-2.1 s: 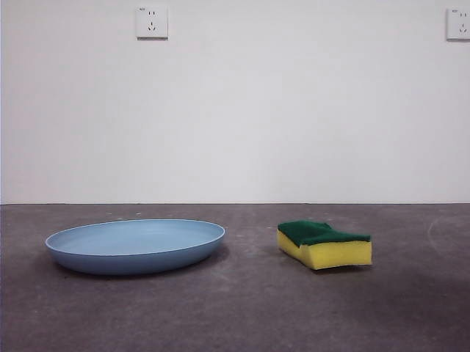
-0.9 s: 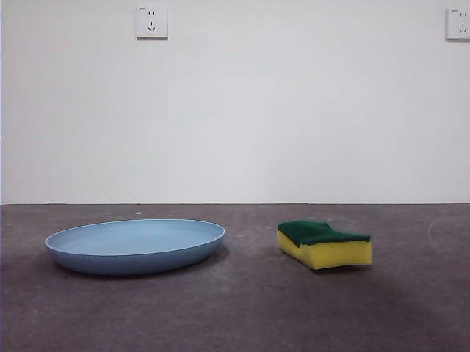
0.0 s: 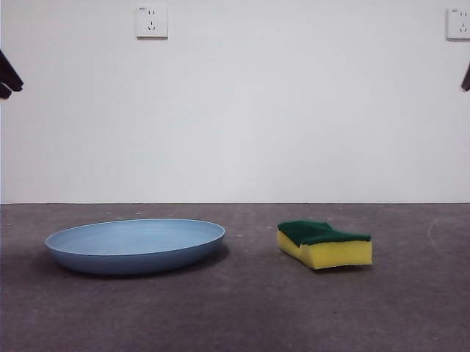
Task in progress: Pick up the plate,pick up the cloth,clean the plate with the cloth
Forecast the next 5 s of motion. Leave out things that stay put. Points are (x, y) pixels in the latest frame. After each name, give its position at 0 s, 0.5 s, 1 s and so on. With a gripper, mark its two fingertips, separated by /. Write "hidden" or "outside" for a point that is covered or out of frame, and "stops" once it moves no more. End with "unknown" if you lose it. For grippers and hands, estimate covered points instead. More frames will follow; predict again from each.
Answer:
blue plate: (135, 246) (135, 246) (135, 246) (138, 247) (147, 160) (113, 58) (101, 50) (114, 145) (196, 159) (209, 170) (214, 168)
yellow and green sponge: (325, 245) (325, 245) (325, 245) (325, 245) (325, 245) (325, 245) (321, 248) (295, 186) (230, 153) (243, 180) (270, 164)
left gripper: (9, 96)/(21, 88) (21, 158)/(72, 131) (37, 241)/(88, 227) (65, 244)/(82, 243) (79, 145)/(91, 148) (40, 43)/(52, 44) (27, 34)/(39, 34) (50, 117)/(61, 119) (125, 137)/(135, 140) (138, 140)/(148, 143) (140, 139)/(151, 143)
right gripper: (463, 89)/(469, 92) (439, 76)/(469, 99) (439, 76)/(469, 99) (435, 73)/(469, 96) (367, 77)/(401, 95) (312, 194)/(348, 196) (317, 241)/(332, 243) (294, 179)/(304, 181) (228, 146)/(238, 150) (243, 169)/(253, 172) (267, 157)/(277, 159)

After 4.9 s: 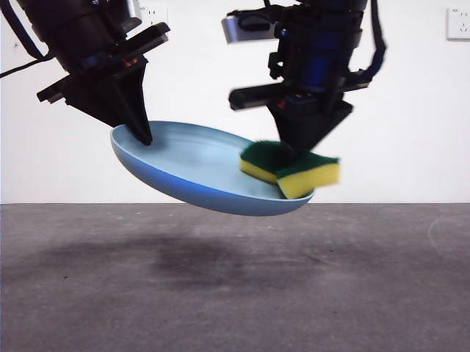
blue plate: (212, 168) (221, 167) (216, 174) (192, 183) (160, 235) (154, 247) stops
yellow and green sponge: (289, 169) (201, 149) (299, 182) (244, 117) (313, 41) (333, 103) (335, 218) (337, 246) stops
left gripper: (139, 141)/(149, 144) (147, 133)/(157, 136) (143, 141)/(153, 145) (127, 144)/(136, 148) (100, 216)/(107, 220) (87, 203)/(118, 206) (68, 76)/(106, 70) (59, 45)/(98, 36) (77, 30)/(81, 28) outside (15, 24)/(20, 19)
right gripper: (286, 161)/(296, 163) (196, 143)/(206, 147) (296, 175)/(305, 177) (243, 111)/(251, 114) (311, 32)/(321, 37) (331, 95)/(341, 98) (321, 208)/(349, 207) (301, 224)/(362, 227) (348, 48)/(352, 51) outside (402, 52)/(406, 59)

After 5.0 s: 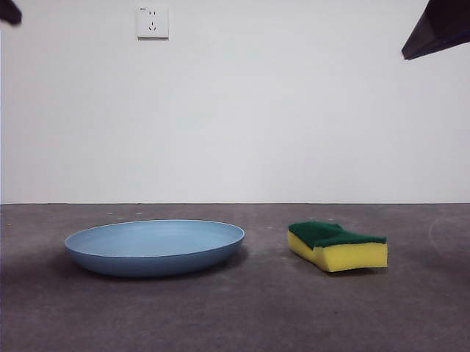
left gripper: (15, 24)/(20, 19) (16, 61)/(22, 55) (0, 40)/(4, 34) outside outside outside outside outside outside outside outside
right gripper: (402, 52)/(406, 59) (404, 50)/(407, 56) (404, 50)/(407, 56) (404, 50)/(407, 56) (404, 50)/(407, 56) (404, 50)/(407, 56) (412, 44)/(415, 50) (438, 26)/(441, 32) outside outside outside

